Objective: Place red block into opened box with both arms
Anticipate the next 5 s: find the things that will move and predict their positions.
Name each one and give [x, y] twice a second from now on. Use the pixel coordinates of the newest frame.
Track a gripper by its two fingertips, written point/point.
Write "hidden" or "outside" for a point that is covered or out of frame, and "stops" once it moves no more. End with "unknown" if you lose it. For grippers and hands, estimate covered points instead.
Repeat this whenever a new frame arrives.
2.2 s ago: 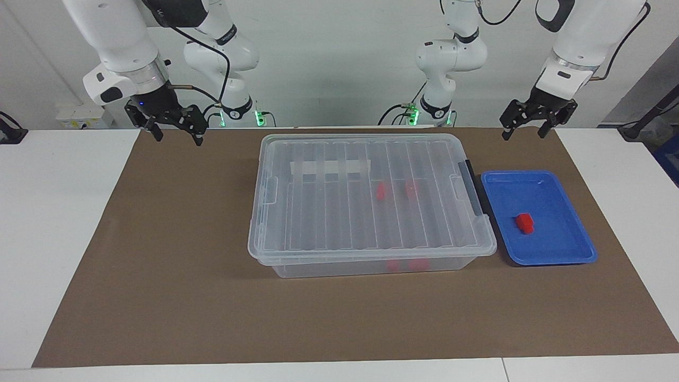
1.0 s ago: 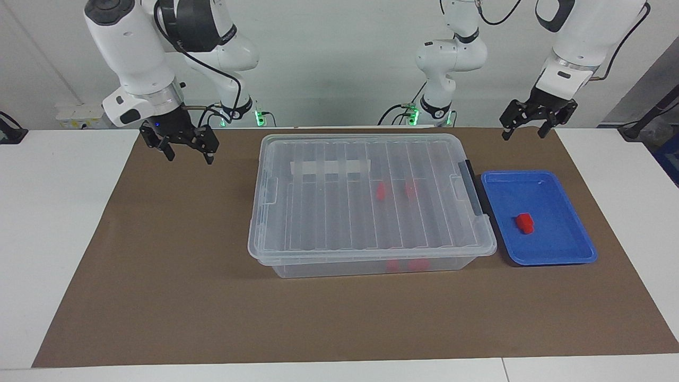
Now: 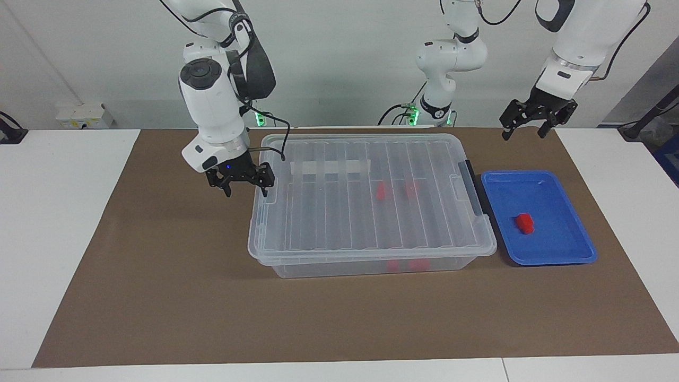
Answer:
clear plastic lid: [368, 194] [368, 194] [364, 194] [347, 194] [329, 194] [313, 194] [296, 194] [284, 194] stops
robot's left gripper: [508, 137]/[541, 135] [508, 137]/[541, 135] [508, 137]/[541, 135] [508, 137]/[541, 135] [508, 136]/[541, 134] [535, 136]/[570, 136] [538, 167]/[571, 165] [533, 197]/[562, 193] [522, 204]/[550, 200] [518, 210]/[545, 207] [515, 218]/[542, 215]
robot's right gripper: [231, 195]/[264, 195] [238, 197]/[271, 197] [224, 200]/[257, 200] [203, 203]/[236, 202] [184, 205]/[217, 204] [170, 205]/[204, 204] [156, 204]/[189, 204] [144, 203]/[178, 202] [142, 203]/[176, 202] [144, 191]/[179, 190] [165, 163]/[202, 165]

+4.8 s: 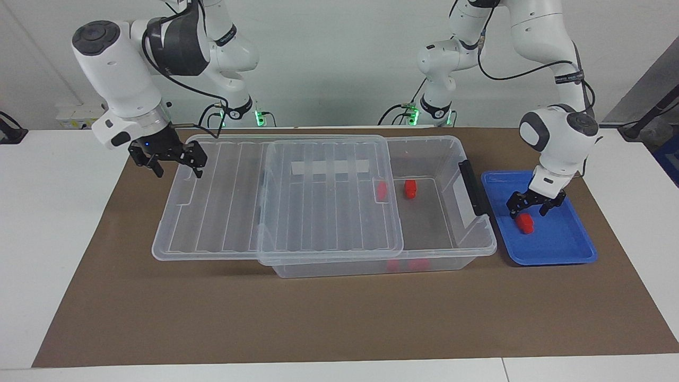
red block: [524, 223] [524, 223] [524, 223] [524, 223] [525, 224] [531, 222] [535, 204] [505, 197] [460, 200] [441, 208] [435, 217]
robot's left gripper: [514, 217]/[541, 214] [514, 219]/[541, 216] [513, 221]/[540, 218] [513, 222]/[539, 220] [519, 224]/[530, 223] [524, 221]/[534, 221] [537, 200]/[548, 200] [494, 193]/[505, 191] [448, 195]/[459, 193] [434, 209]/[444, 207] [428, 216]/[438, 214]
robot's right gripper: [161, 175]/[198, 176] [155, 146]/[194, 149] [141, 142]/[179, 146] [146, 134]/[184, 138] stops

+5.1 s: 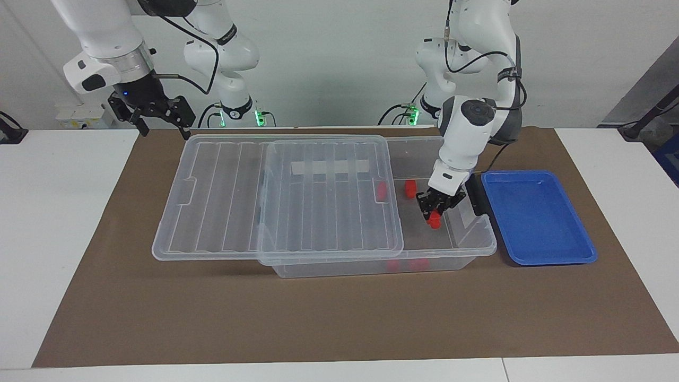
red block: [434, 219] [431, 225] [425, 229] stops
robot's left gripper: [427, 218]/[437, 216] [426, 225]/[436, 224] [417, 229]/[427, 227] [419, 231]/[430, 230] [419, 232]/[429, 231] [415, 232]/[435, 229] [413, 232]/[441, 227] [418, 227]/[447, 222] [428, 209]/[459, 203] [457, 181]/[490, 176] [519, 163]/[552, 162]

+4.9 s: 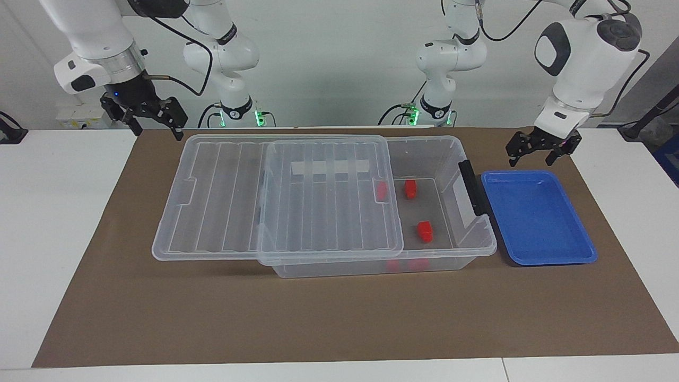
clear plastic lid: [281, 194] [281, 194] [281, 194] [281, 194] [281, 194] [281, 194] [281, 194] [291, 194] [309, 194] [333, 194] [349, 193]
robot's left gripper: [515, 164]/[549, 163] [519, 163]/[553, 161] [516, 154]/[550, 153] [506, 150]/[540, 150] [504, 145]/[538, 143] stops
robot's right gripper: [140, 133]/[179, 138] [140, 133]/[179, 138] [140, 133]/[179, 138] [126, 134]/[161, 139] [145, 164]/[149, 164] [153, 184]/[153, 184] [158, 199]/[158, 199] [174, 205]/[174, 205] [189, 205]/[190, 205] [218, 203]/[219, 203] [233, 201]/[234, 201]

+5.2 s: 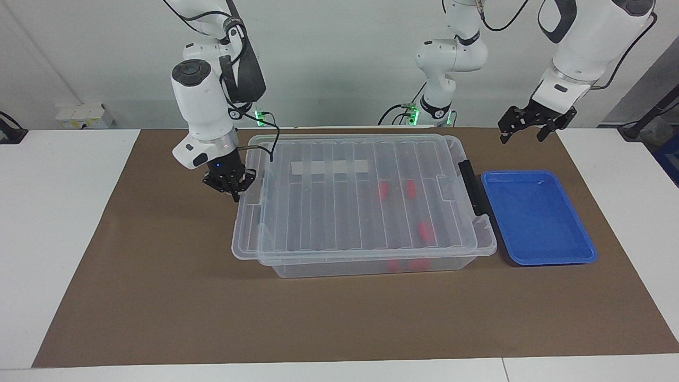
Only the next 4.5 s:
clear plastic lid: [353, 193] [363, 194] stops
robot's right gripper: [237, 200]/[238, 200] [248, 197]/[248, 197] [253, 196]/[254, 196] [243, 197]/[243, 197] [200, 189]/[210, 190] [159, 149]/[195, 151] [151, 139]/[188, 143] [146, 134]/[183, 138] [140, 138]/[179, 142] [141, 138]/[180, 142]

